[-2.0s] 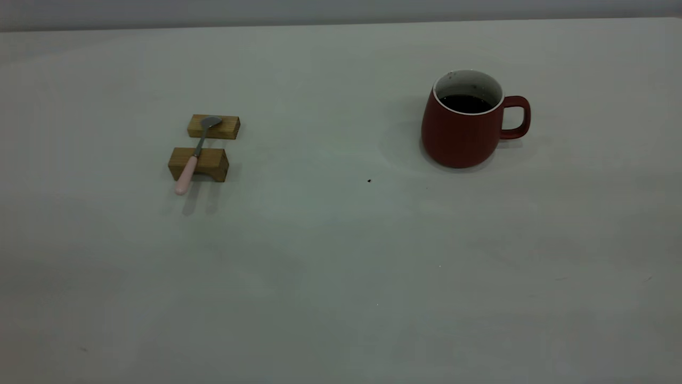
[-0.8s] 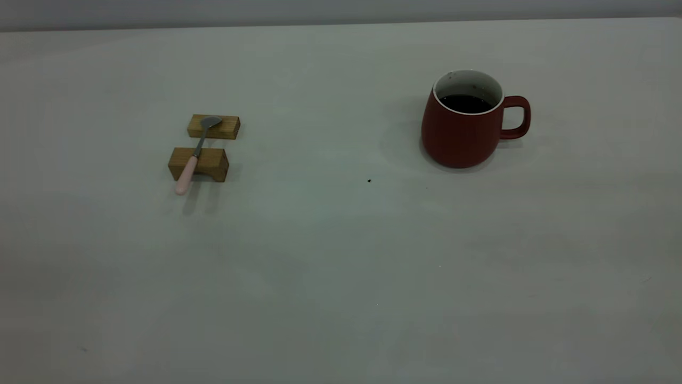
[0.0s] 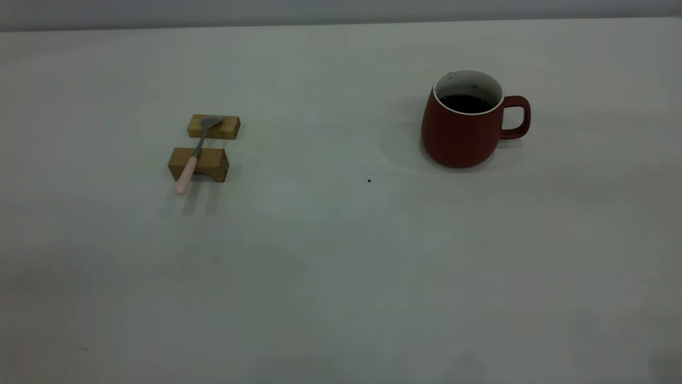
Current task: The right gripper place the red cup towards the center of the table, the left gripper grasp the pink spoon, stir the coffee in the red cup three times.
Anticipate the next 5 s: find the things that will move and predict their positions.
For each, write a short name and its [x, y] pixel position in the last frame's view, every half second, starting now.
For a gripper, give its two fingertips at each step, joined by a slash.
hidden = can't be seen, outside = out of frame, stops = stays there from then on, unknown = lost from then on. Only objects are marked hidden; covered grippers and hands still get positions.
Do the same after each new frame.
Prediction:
red cup: [467, 118] [467, 118] [467, 118] [467, 118] [461, 117] [420, 118] [390, 120] [364, 122] [338, 124] stops
robot's right gripper: outside outside [564, 79]/[579, 42] [527, 111]/[531, 77] [505, 126]/[513, 95] [462, 136]/[467, 103] [387, 129]/[392, 95] [393, 105]/[403, 74] [489, 36]/[533, 42] outside outside

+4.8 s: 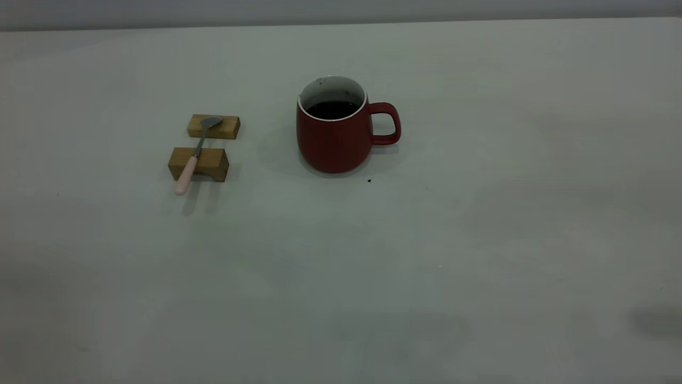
pink-handled spoon: [196, 156] [196, 156] [196, 156] [196, 156] [196, 156] [196, 156] [196, 156] [196, 156] [195, 156] [194, 156] [222, 88]
robot's left gripper: outside outside outside outside outside outside [30, 114]/[85, 111] [129, 161]/[174, 159] [158, 179]/[200, 177] [172, 189]/[202, 187] [190, 145]/[202, 143]

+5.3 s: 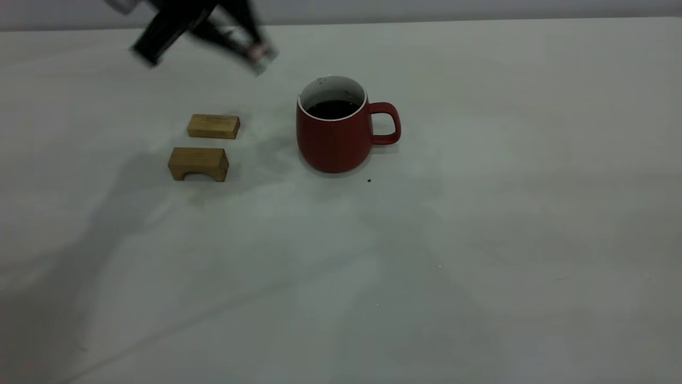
pink-handled spoon: [241, 41] [335, 2] [339, 9] [347, 58] [341, 70] [350, 68] [351, 73] [336, 75] [334, 80] [332, 85] [340, 91]
robot's left gripper: [265, 65]/[274, 55] outside outside [381, 8]/[377, 3] [391, 54]/[387, 49] [376, 40]/[372, 34] [363, 69]/[360, 65] [398, 55]/[394, 50] [359, 68]/[356, 64] [357, 66]/[353, 62] [364, 76]/[356, 62]

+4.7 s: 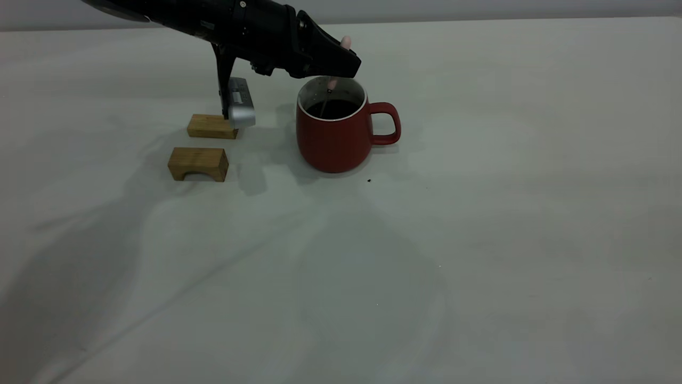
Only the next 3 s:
pink-handled spoon: [331, 87] [347, 93] [353, 95] stops
robot's left gripper: [358, 68]/[354, 63] [359, 86]/[358, 59] [264, 59]/[301, 23] outside outside outside outside

